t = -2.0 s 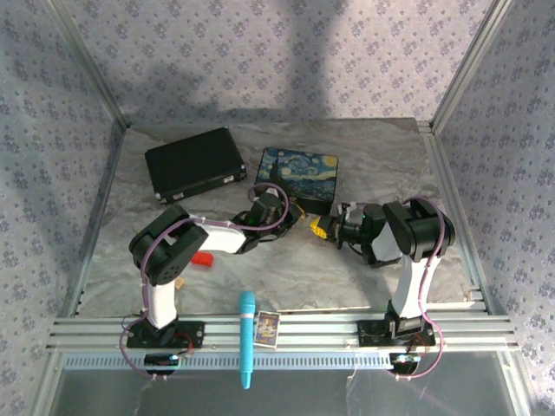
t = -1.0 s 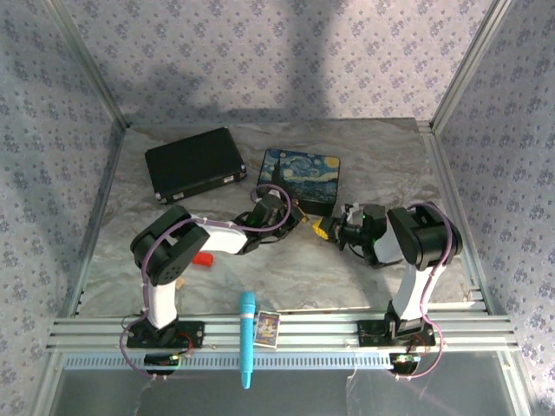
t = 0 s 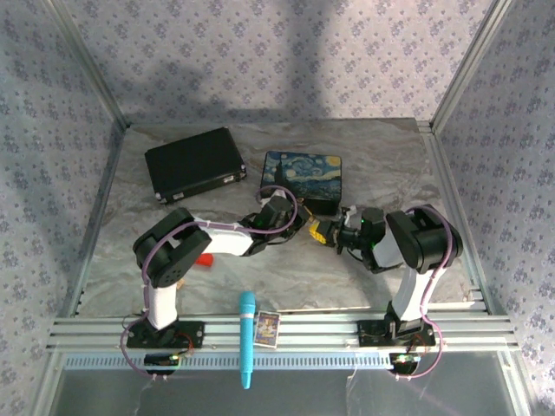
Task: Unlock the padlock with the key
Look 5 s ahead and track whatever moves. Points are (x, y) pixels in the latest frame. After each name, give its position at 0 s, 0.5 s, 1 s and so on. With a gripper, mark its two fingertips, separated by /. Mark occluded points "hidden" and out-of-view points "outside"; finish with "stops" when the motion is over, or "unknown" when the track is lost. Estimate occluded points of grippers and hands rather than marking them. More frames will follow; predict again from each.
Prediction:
small brass padlock: (303, 212) (309, 219) (308, 221) (305, 223) (303, 224) (303, 224) (303, 224) (303, 224) (303, 224) hidden hidden
small metal key: (310, 224) (317, 228) (317, 235) (315, 249) (309, 251) (301, 246) (295, 243) (291, 240) (285, 226) (279, 218) (277, 217)
robot's left gripper: (308, 216)/(309, 215) (312, 224)/(313, 223) (310, 225)/(312, 224) (308, 227)/(310, 226) (292, 236)/(303, 228) (295, 228)/(301, 226) (298, 230)/(300, 230) (297, 229)/(297, 229) (278, 217)/(278, 217) (273, 209)/(273, 209) (274, 209)/(274, 209)
robot's right gripper: (311, 229)/(311, 229) (318, 232)/(319, 232) (321, 240)/(321, 240) (321, 253)/(322, 253) (316, 255)/(316, 255) (301, 249)/(301, 249) (298, 247)/(298, 247) (296, 244)/(297, 244) (291, 225)/(298, 236) (284, 214)/(286, 221) (278, 214)/(279, 218)

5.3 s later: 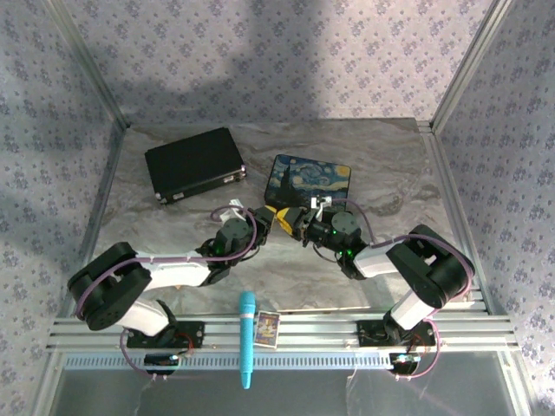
small metal key: (275, 217) (275, 218) (274, 218) (274, 218) (289, 220) (321, 222) (333, 235) (332, 240) (325, 237) (319, 233) (313, 229)
robot's left gripper: (274, 210)/(274, 210) (272, 210)/(273, 209) (271, 209)/(271, 209) (271, 210)/(271, 209) (270, 216)/(280, 198) (284, 225)/(301, 219) (292, 226)/(309, 225) (298, 229)/(308, 228) (302, 230)/(307, 229) (301, 223)/(303, 221) (303, 220)/(304, 218)
robot's right gripper: (278, 214)/(279, 217) (278, 215)/(279, 220) (278, 218)/(278, 220) (278, 219)/(278, 219) (290, 222)/(290, 222) (326, 224)/(326, 224) (336, 237)/(336, 238) (334, 240)/(334, 240) (325, 243)/(325, 243) (319, 237)/(319, 237) (317, 229)/(317, 229)

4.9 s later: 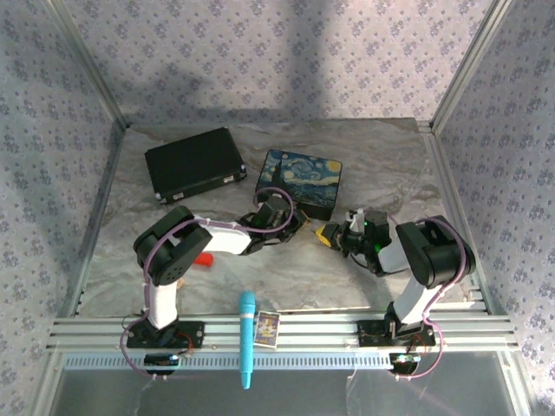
robot's right gripper: (317, 232)/(317, 232) (318, 224)/(318, 224) (317, 222)/(317, 222) (316, 222)/(316, 222) (314, 221)/(314, 222) (318, 220)/(318, 220) (317, 218)/(317, 218) (315, 218)/(316, 223) (320, 227)/(320, 229) (317, 223)/(317, 223) (316, 226)/(318, 230)

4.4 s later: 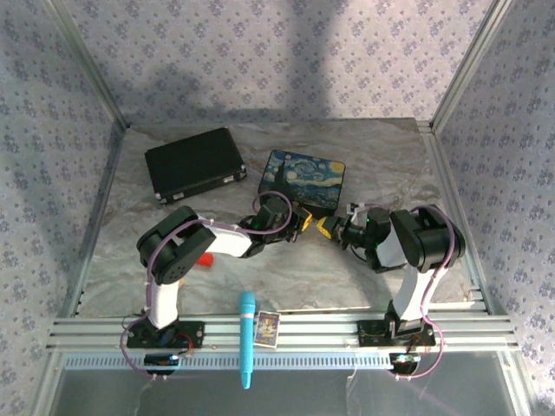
small brass padlock: (302, 215) (301, 216) (300, 217) (299, 218) (299, 218) (298, 220) (299, 221) (300, 222) (299, 223) (297, 225) (295, 227)
small metal key: (316, 221) (313, 222) (311, 222) (309, 223) (308, 223) (310, 226) (309, 229) (308, 231) (307, 233) (305, 236) (302, 239)
robot's left gripper: (308, 219)/(309, 217) (307, 220)/(308, 218) (307, 222)/(308, 220) (306, 220)/(307, 218) (306, 220)/(307, 218) (304, 225)/(305, 223) (304, 226)/(305, 224) (303, 228)/(304, 226) (302, 229)/(303, 227) (303, 229)/(304, 227) (298, 234)/(300, 232)
robot's right gripper: (317, 223)/(317, 223) (316, 226)/(316, 228) (315, 224)/(316, 228) (312, 224)/(312, 224) (311, 222)/(312, 227) (316, 216)/(336, 223) (315, 238)/(325, 232) (310, 239)/(316, 234) (309, 235)/(311, 233) (311, 234)/(312, 233) (314, 233)/(324, 228)

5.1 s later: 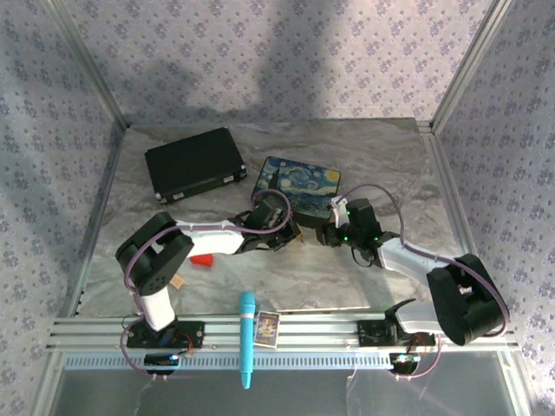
small metal key: (302, 240) (292, 244) (282, 248) hidden hidden hidden hidden hidden hidden hidden hidden
robot's left gripper: (296, 235)/(298, 234) (283, 237)/(285, 236) (276, 237)/(283, 236) (275, 236)/(281, 236) (271, 236)/(279, 237) (271, 241)/(277, 242) (264, 238)/(292, 242) (225, 216)/(258, 213) (220, 227)/(252, 223) (218, 232)/(249, 226) (218, 221)/(250, 220)
robot's right gripper: (317, 230)/(328, 226) (317, 227)/(329, 223) (317, 226)/(330, 222) (318, 226)/(331, 222) (320, 226)/(332, 222) (321, 226)/(334, 222) (317, 224)/(342, 218) (286, 233)/(311, 230) (271, 240)/(289, 237) (271, 240)/(286, 238) (284, 243)/(293, 242)

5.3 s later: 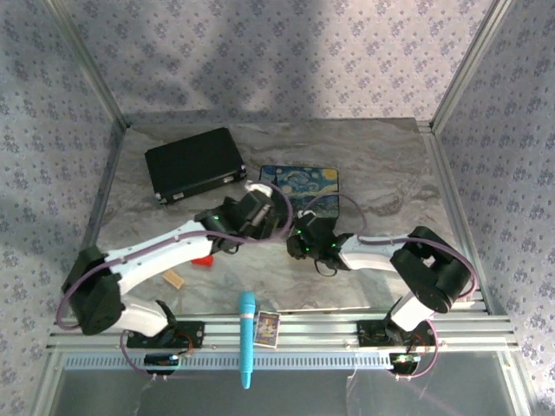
Starry Night tin box: (299, 196) (303, 196) (302, 194) (303, 192) (304, 189) (299, 185) (295, 184) (293, 183) (282, 184) (278, 186) (275, 188)
small brass padlock: (294, 231) (301, 231) (301, 230) (302, 229) (306, 228) (309, 226) (313, 225) (317, 227) (322, 232) (333, 238) (340, 244)
small metal key: hidden (296, 246) (296, 246) (297, 245) (301, 241) (305, 236) (307, 232) (310, 233) (315, 238) (325, 245) (334, 251)
robot's left gripper: (237, 206)/(268, 219) (276, 194)/(288, 214) (282, 205)/(289, 222) (284, 204)/(289, 218) (290, 207)/(295, 218) (290, 207)/(295, 218) (292, 208)/(297, 219) (290, 205)/(296, 218) (268, 202)/(284, 220) (247, 204)/(268, 218) (230, 206)/(254, 217)
robot's right gripper: (292, 244)/(300, 243) (297, 244)/(304, 243) (299, 239)/(302, 239) (302, 237)/(304, 237) (306, 233)/(307, 234) (309, 226)/(310, 227) (320, 215)/(321, 216) (319, 224)/(320, 225) (319, 230)/(320, 231) (329, 237)/(337, 240) (334, 244)/(348, 247)

